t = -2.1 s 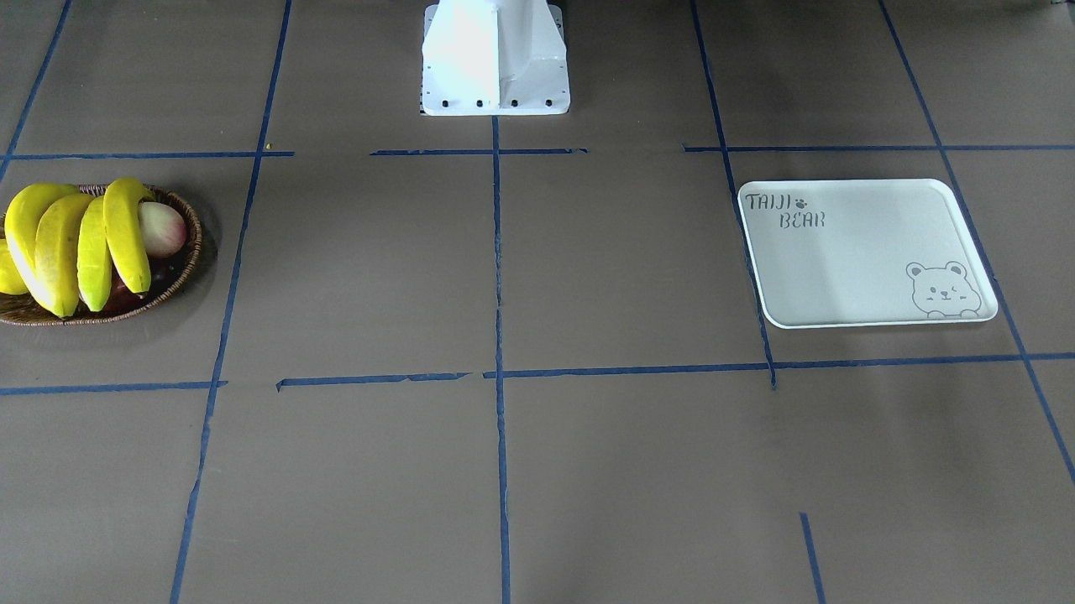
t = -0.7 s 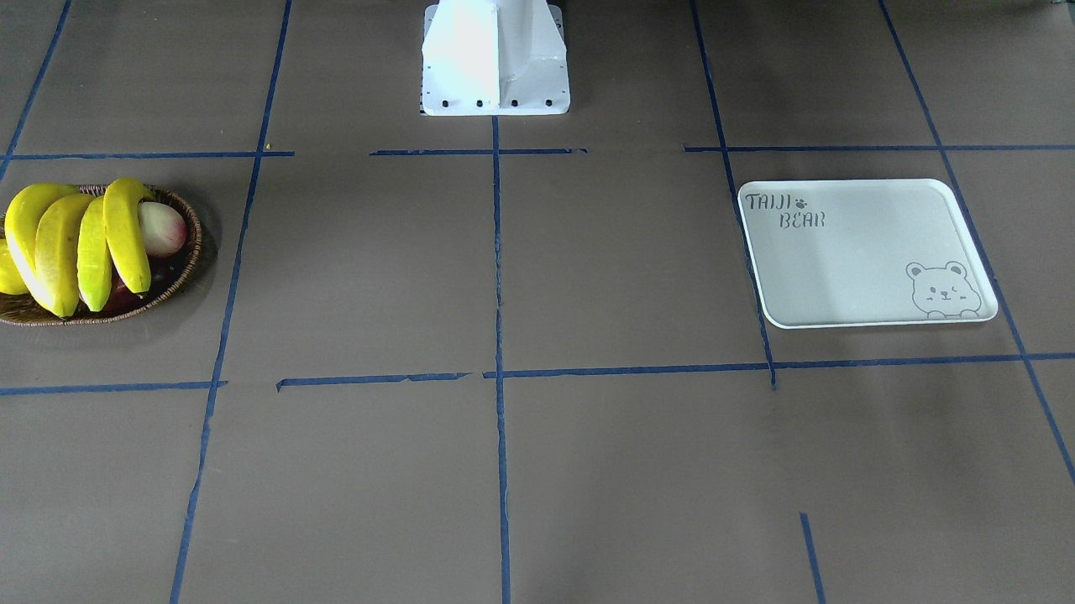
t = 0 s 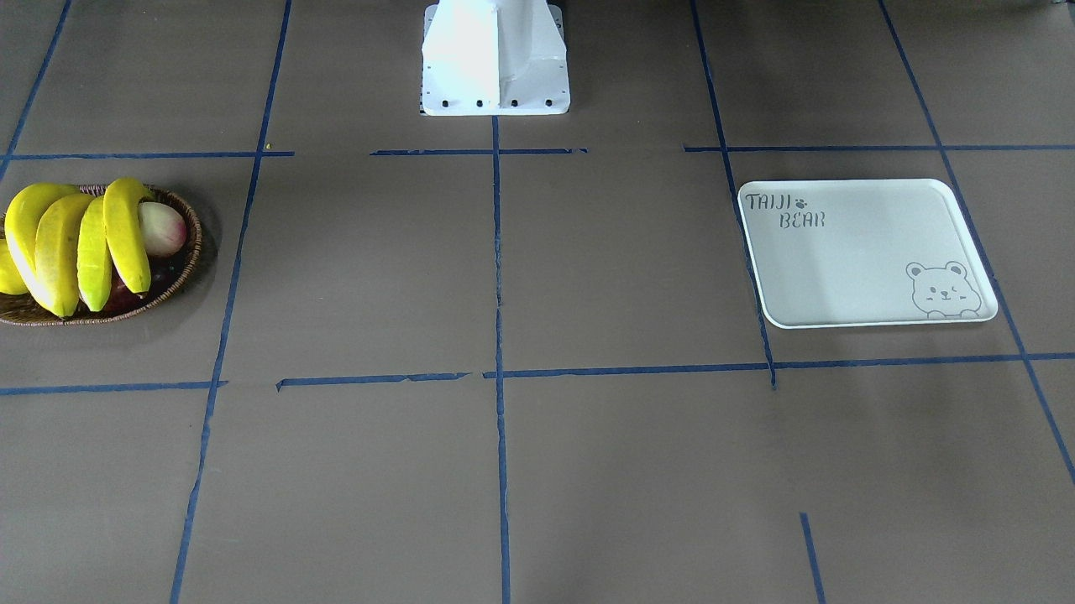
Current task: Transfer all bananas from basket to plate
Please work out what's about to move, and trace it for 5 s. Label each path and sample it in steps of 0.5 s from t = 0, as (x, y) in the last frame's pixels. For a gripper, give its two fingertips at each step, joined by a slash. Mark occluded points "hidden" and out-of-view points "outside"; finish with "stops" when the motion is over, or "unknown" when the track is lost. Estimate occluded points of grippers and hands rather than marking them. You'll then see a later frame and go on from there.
slender yellow banana: (124, 233) (124, 233) (124, 233) (124, 233) (124, 233) (124, 233) (124, 233) (115, 235) (114, 230) (124, 216) (243, 220)
robot's left gripper: outside outside outside outside outside outside outside outside outside outside outside/(1023, 262)
robot's right gripper: outside outside outside (81, 158)/(12, 168) (136, 173)/(69, 184) (148, 183)/(83, 194) (152, 191)/(92, 200) (136, 199)/(111, 202) (107, 183)/(83, 187) (122, 165)/(100, 171) (261, 182)/(240, 188)

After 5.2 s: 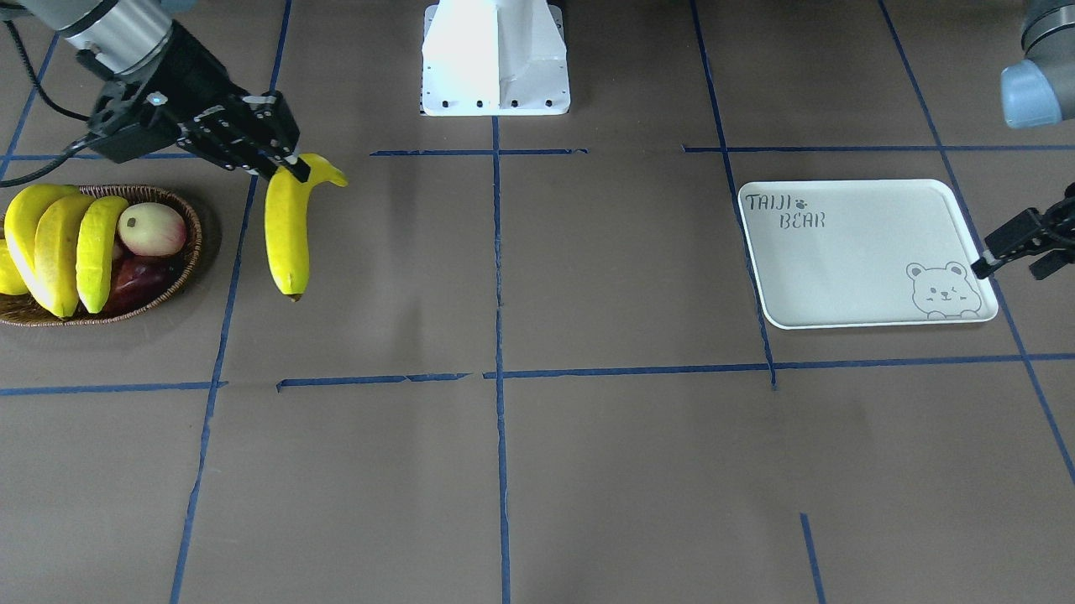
slender yellow banana: (289, 223) (398, 187) (481, 155) (504, 137) (507, 136) (509, 135) (511, 133) (511, 130) (616, 174) (758, 233) (861, 243)
robot's left gripper: (1029, 276)/(976, 275) (848, 280)/(810, 278) (673, 229)/(633, 225) (580, 197)/(534, 189) (538, 179)/(490, 167) (520, 148)/(471, 131) (505, 145)/(481, 137) (503, 145)/(486, 140) (557, 193)/(542, 192) (741, 264)/(727, 266) (902, 255)/(887, 257)
robot's right gripper: (309, 176)/(288, 183) (435, 149)/(414, 157) (501, 109)/(482, 121) (520, 92)/(501, 105) (524, 88)/(504, 102) (523, 89)/(504, 102) (523, 89)/(504, 102) (532, 74)/(495, 100) (527, 56)/(475, 94) (463, 98)/(403, 119) (381, 147)/(314, 153)

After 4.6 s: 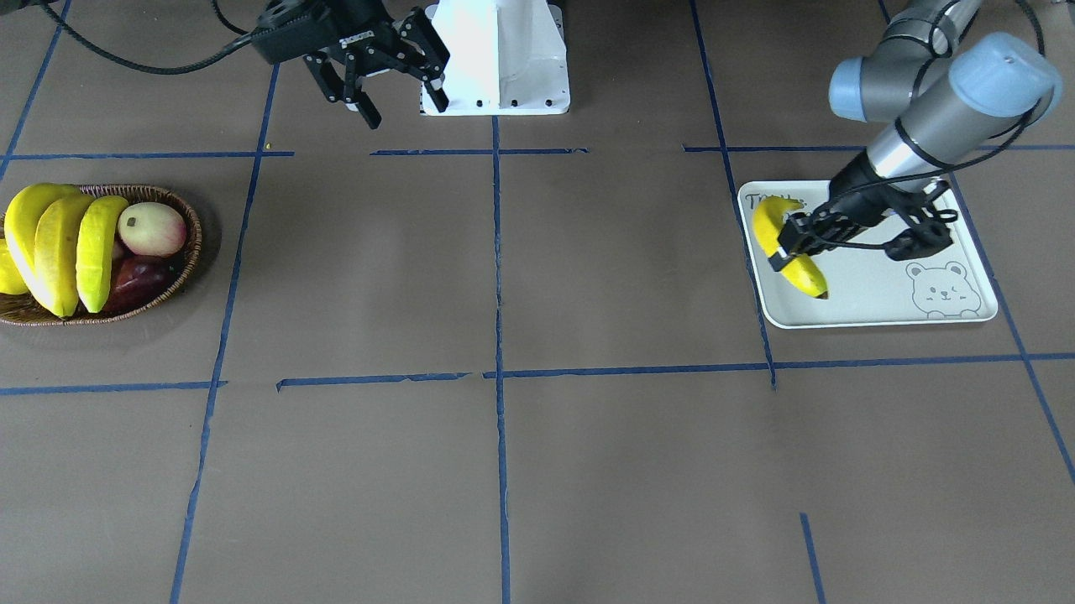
slender yellow banana: (786, 245) (880, 243) (941, 244) (938, 252) (935, 260) stops
robot's left gripper: (783, 266)/(769, 268) (918, 255)/(902, 257) (949, 264)/(933, 268) (960, 259)/(922, 267) (937, 239)/(892, 245) (903, 234)/(859, 241) (881, 236)/(838, 244) (869, 234)/(826, 242) (861, 235)/(818, 243) stops
robot's right gripper: (444, 110)/(382, 126) (368, 153)/(301, 159) (349, 163)/(280, 169) (336, 166)/(266, 172) (226, 183)/(151, 189) (120, 177)/(42, 184) (85, 166)/(14, 174) (35, 171)/outside (27, 187)/outside (47, 193)/outside (53, 196)/(4, 198)

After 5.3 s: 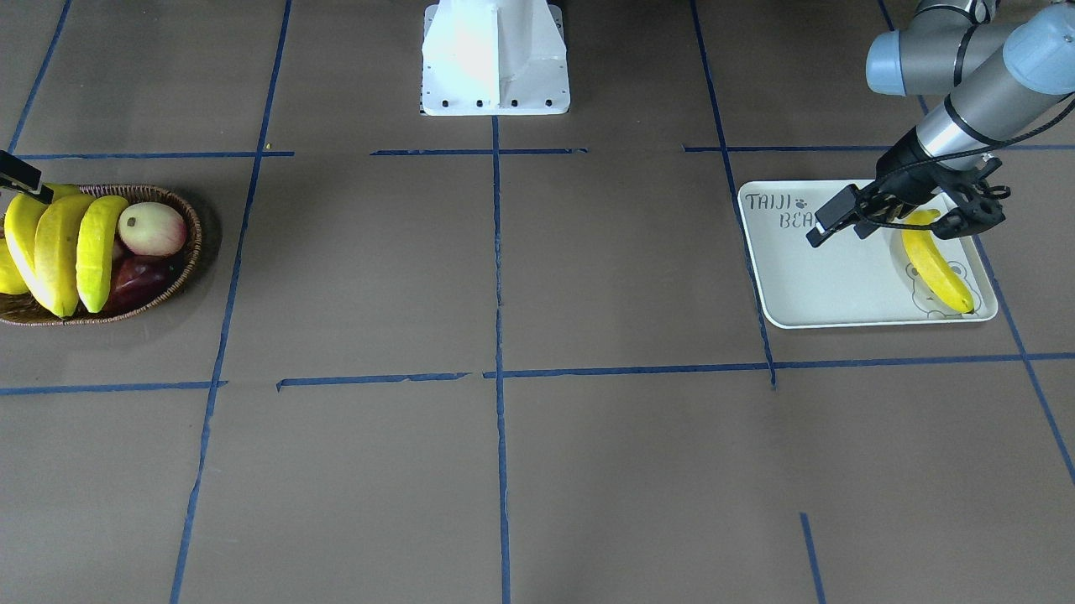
large bright yellow banana: (27, 240) (24, 242) (20, 244) (38, 245) (76, 244) (115, 244) (184, 232) (295, 206) (405, 179) (448, 168) (451, 167)
robot's left gripper: (855, 237)/(811, 244) (854, 237)/(811, 244) (854, 238)/(810, 245) (854, 240)/(810, 247) (852, 240)/(809, 247) (836, 243)/(793, 250) (758, 240)/(715, 248) (665, 211)/(627, 221) (563, 176)/(523, 188) (498, 186)/(455, 200) (474, 185)/(432, 199)
robot's right gripper: (51, 197)/(3, 199) (48, 198)/(5, 199) (40, 198)/(16, 199) (10, 197)/outside outside (39, 179)/(12, 183) (235, 174)/(212, 178) (390, 141)/(370, 150) (444, 119)/(423, 130) (455, 111)/(435, 123) (457, 109)/(437, 121)

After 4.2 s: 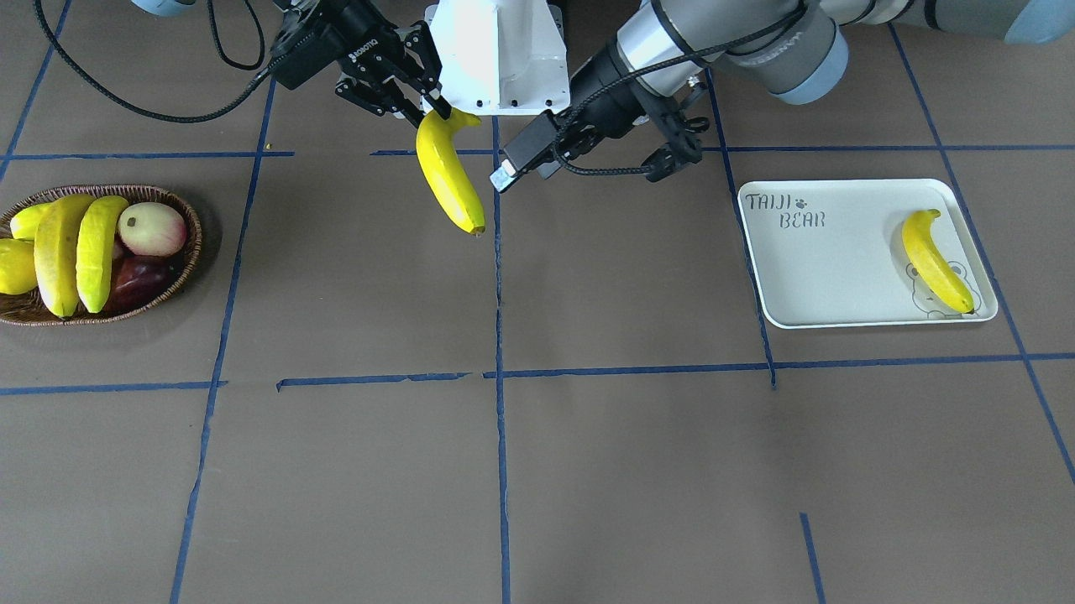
large bright yellow banana: (445, 169) (449, 168) (453, 166) (457, 165) (571, 183) (694, 202) (817, 222) (862, 232) (883, 241) (888, 249) (893, 258)
robot's left gripper: (535, 175)/(494, 187) (489, 190)/(446, 205) (470, 181)/(428, 194) (455, 186)/(436, 192) (472, 201)/(455, 207) (626, 249)/(611, 256) (811, 246)/(795, 250) (872, 250)/(855, 255) (884, 260)/(868, 266) (900, 262)/(876, 268) (908, 255)/(857, 261)
robot's right gripper: (450, 116)/(429, 127) (457, 110)/(437, 122) (457, 109)/(437, 121) (457, 109)/(435, 122) (464, 84)/(411, 118) (434, 83)/(378, 113) (382, 129)/(321, 146) (350, 154)/(283, 166) (349, 156)/(281, 168) (347, 156)/(280, 168) (335, 161)/(267, 171)

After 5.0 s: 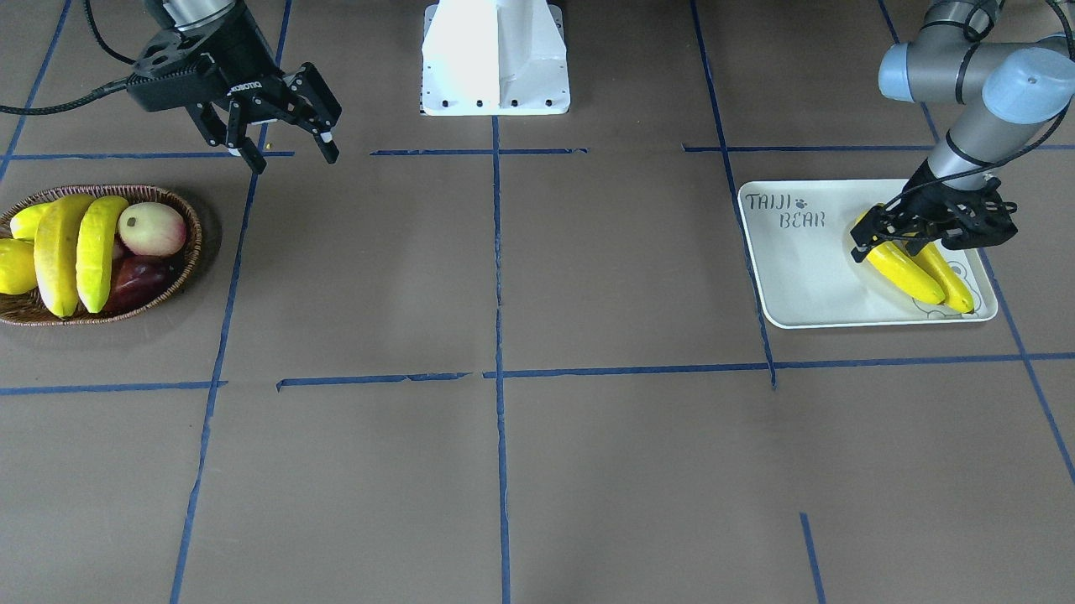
thick golden banana: (57, 253) (57, 253) (57, 253) (57, 253) (57, 253) (57, 253) (57, 253) (57, 253) (57, 253) (48, 247) (24, 230)
robot's left gripper: (906, 254)/(856, 260) (835, 245)/(790, 254) (746, 243)/(700, 255) (703, 237)/(655, 247) stops
robot's right gripper: (332, 161)/(264, 172) (219, 164)/(147, 172) (79, 167)/(10, 180) (41, 201)/outside (49, 209)/outside (72, 205)/(17, 216) (83, 201)/(32, 212) (82, 200)/(36, 210) (79, 201)/(34, 210) (74, 206)/(42, 212) (45, 209)/(22, 213)

